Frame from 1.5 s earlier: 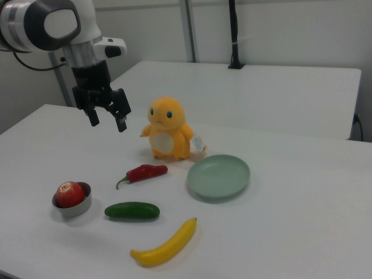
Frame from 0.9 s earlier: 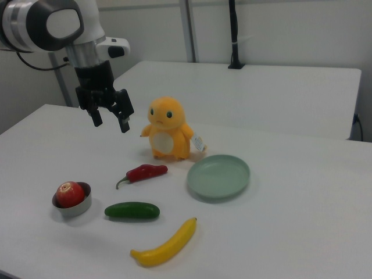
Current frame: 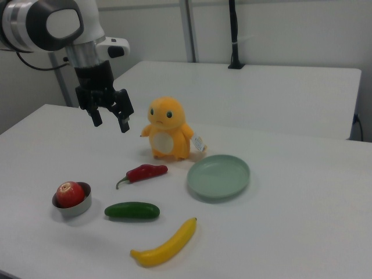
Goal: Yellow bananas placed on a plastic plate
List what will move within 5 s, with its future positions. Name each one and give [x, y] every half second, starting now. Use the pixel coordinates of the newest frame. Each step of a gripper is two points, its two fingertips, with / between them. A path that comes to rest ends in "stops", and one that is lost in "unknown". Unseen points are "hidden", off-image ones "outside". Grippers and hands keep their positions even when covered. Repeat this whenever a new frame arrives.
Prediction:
gripper: [126, 131]/[101, 126] [125, 131]/[101, 126] [125, 131]/[101, 126] [125, 132]/[101, 127] [139, 138]/[115, 131] [161, 158]/[136, 148] [178, 205]/[154, 192] [186, 235]/[162, 221] [189, 247]/[166, 232] [186, 252]/[170, 242] [182, 251]/[174, 245]

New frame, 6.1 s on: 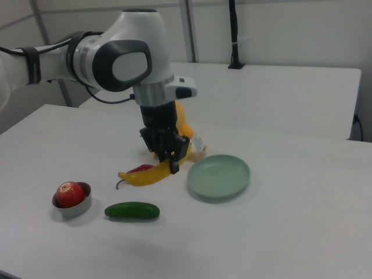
yellow banana: [159, 170] [174, 157] [188, 147] [199, 153] [209, 159] [213, 166] [217, 173] [220, 177] stops
gripper: [176, 172]/[167, 169] [182, 155]/[173, 153] [205, 144]/[196, 141] [216, 146]/[207, 143] [224, 157]/[215, 154] [227, 166]/[219, 163] [233, 167]/[214, 161] [236, 159]/[212, 153] [207, 136]/[183, 131] [152, 125]/[128, 122] [118, 127]/[92, 125]

